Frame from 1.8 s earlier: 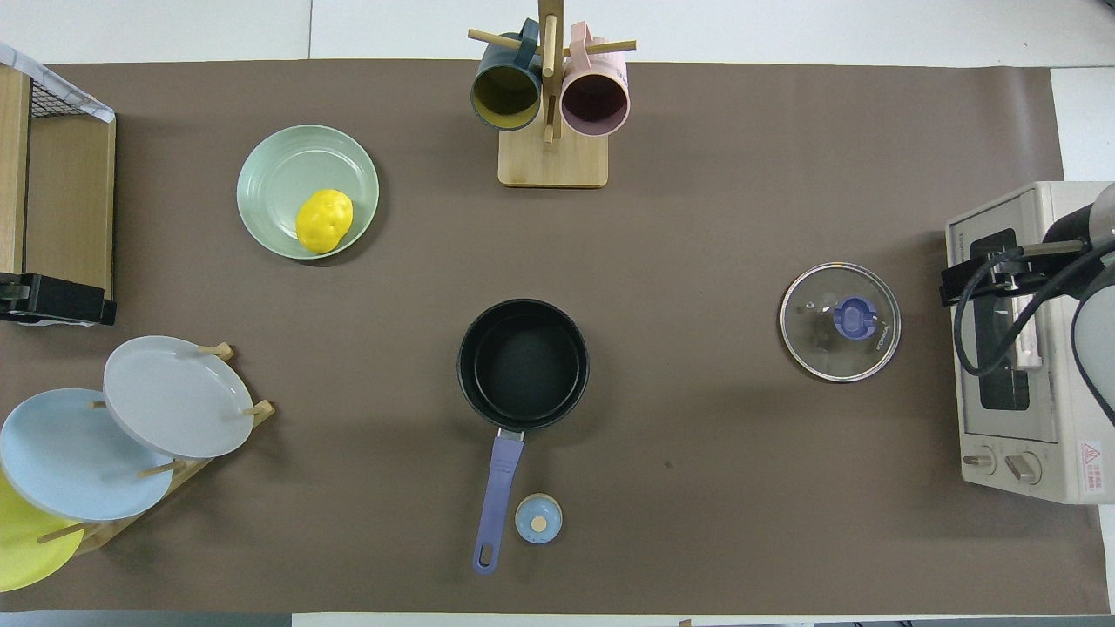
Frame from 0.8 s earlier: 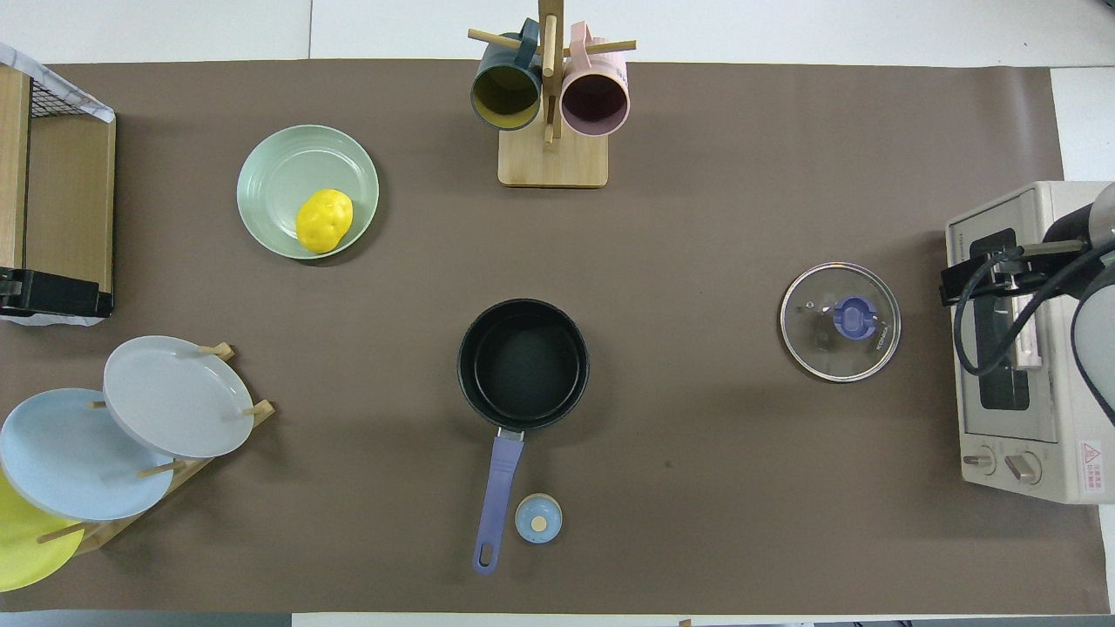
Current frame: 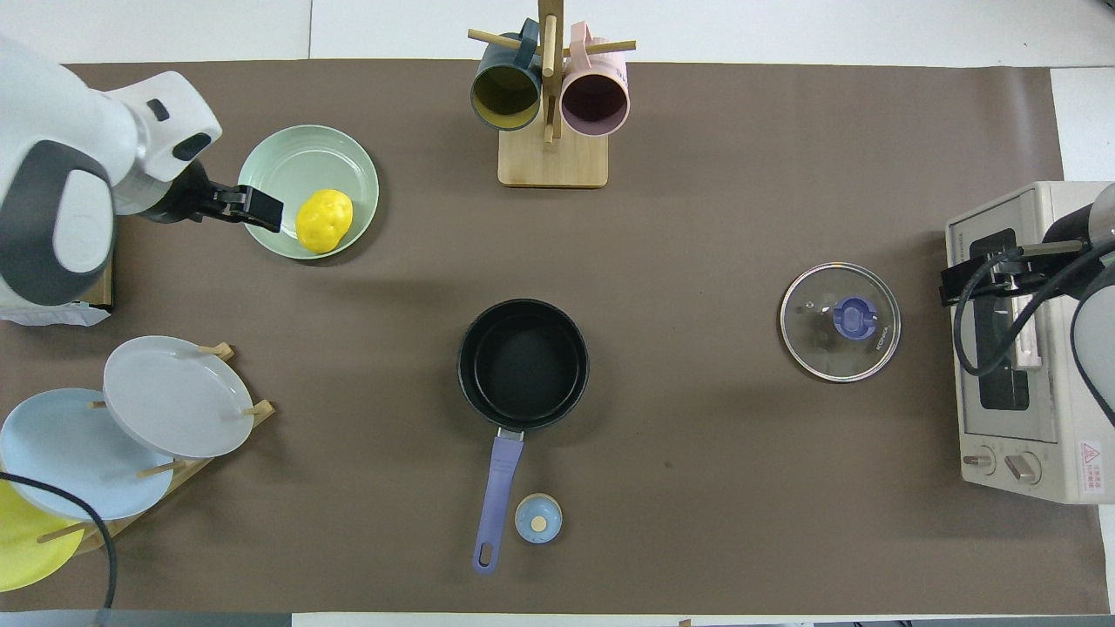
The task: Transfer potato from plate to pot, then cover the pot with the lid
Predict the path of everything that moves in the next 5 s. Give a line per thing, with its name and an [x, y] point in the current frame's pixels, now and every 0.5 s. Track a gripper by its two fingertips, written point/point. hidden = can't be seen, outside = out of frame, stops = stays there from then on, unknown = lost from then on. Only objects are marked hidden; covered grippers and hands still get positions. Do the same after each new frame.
yellow potato: [324, 219] [324, 219] [324, 219] [324, 219] [321, 218] [316, 224] [406, 297] [484, 350] [509, 369] [524, 385] [530, 387]
robot's left gripper: [272, 221]/[199, 212] [335, 219]/[273, 205] [344, 216]/[285, 201] [355, 219]/[298, 204] [346, 218]/[306, 208] [315, 185]/[267, 185] [450, 293]/[396, 309] [508, 337]/[463, 356] [529, 348]/[485, 363] [548, 370]/[505, 380] [553, 372]/[510, 382]
robot's right gripper: [1037, 290]/[947, 295] [1037, 290]/[947, 295] [1044, 290]/[955, 295] [988, 279]/[909, 296] [900, 295]/[834, 312] [881, 307]/[820, 324] [879, 311]/[819, 328] [877, 314]/[822, 332] [876, 309]/[826, 327] [871, 310]/[832, 325] [876, 303]/[836, 319]

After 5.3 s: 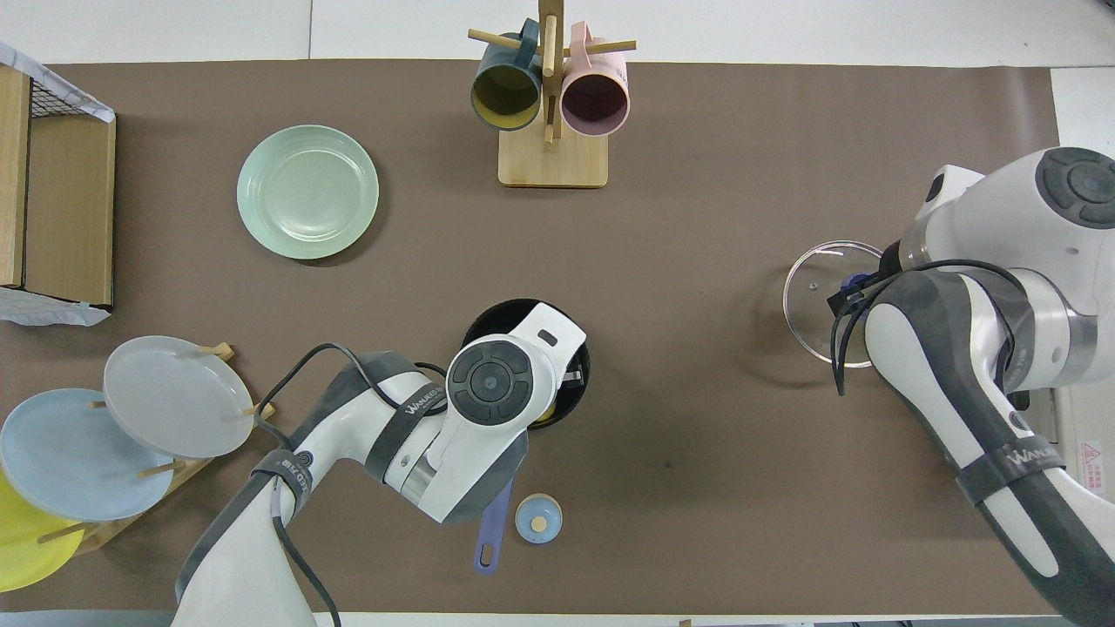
glass lid with blue knob: [847, 305] [781, 298] [719, 309] [635, 329] [549, 353] [524, 358] stops
robot's left gripper: [556, 376]/[513, 383] [558, 371]/[501, 379] [529, 343]/[462, 355] [383, 302]/[298, 320] [129, 287]/[38, 293] [105, 318]/[7, 318] [117, 316]/[21, 314] [118, 309]/[20, 306] [144, 307]/[49, 299] stops
robot's right gripper: [879, 287]/[837, 305] [816, 281]/[768, 298] [751, 292]/[702, 307] [666, 317]/[615, 330] [563, 352]/[513, 360] [553, 343]/[504, 350] [540, 351]/[493, 359] [537, 360]/[489, 369] [546, 359]/[498, 368] stops

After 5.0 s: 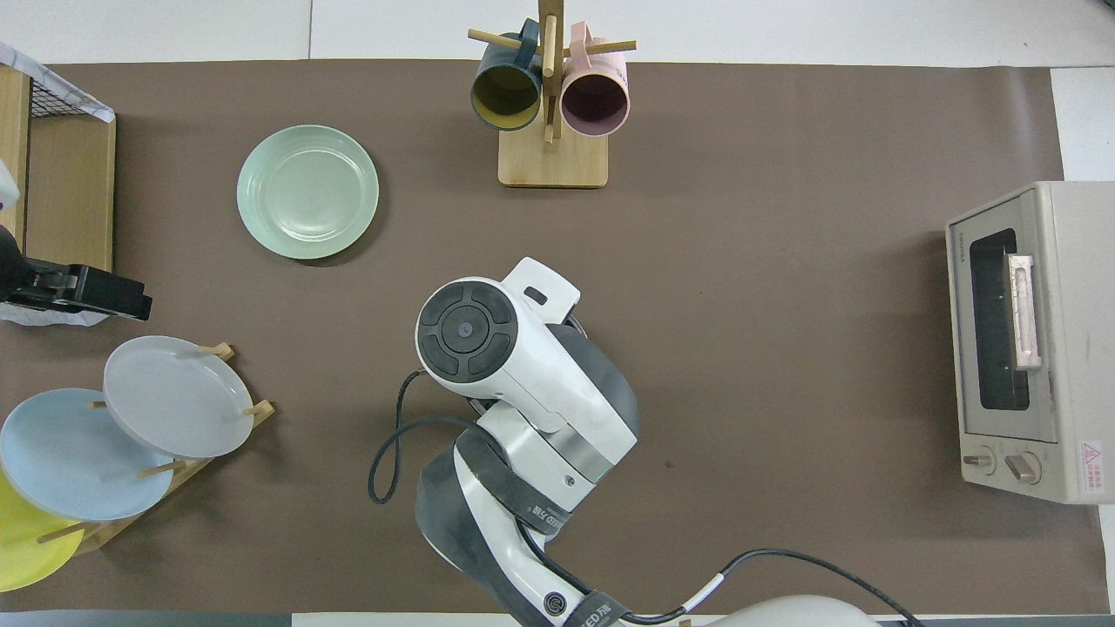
robot's left gripper: [138, 306]/[42, 298] [127, 304]/[31, 299] [126, 305]/[29, 299] [128, 304]/[31, 298] [120, 305]/[22, 299] [104, 310]/[4, 307] stops
robot's right gripper: [547, 358]/[500, 366] [554, 355]/[498, 365] [580, 332]/[510, 341] [705, 304]/[625, 312] [869, 261]/[788, 272] [923, 251]/[837, 262] [949, 264]/[861, 273] [981, 277]/[888, 284] [1002, 280]/[908, 285] [1042, 277]/[950, 283] [1040, 277]/[947, 283]

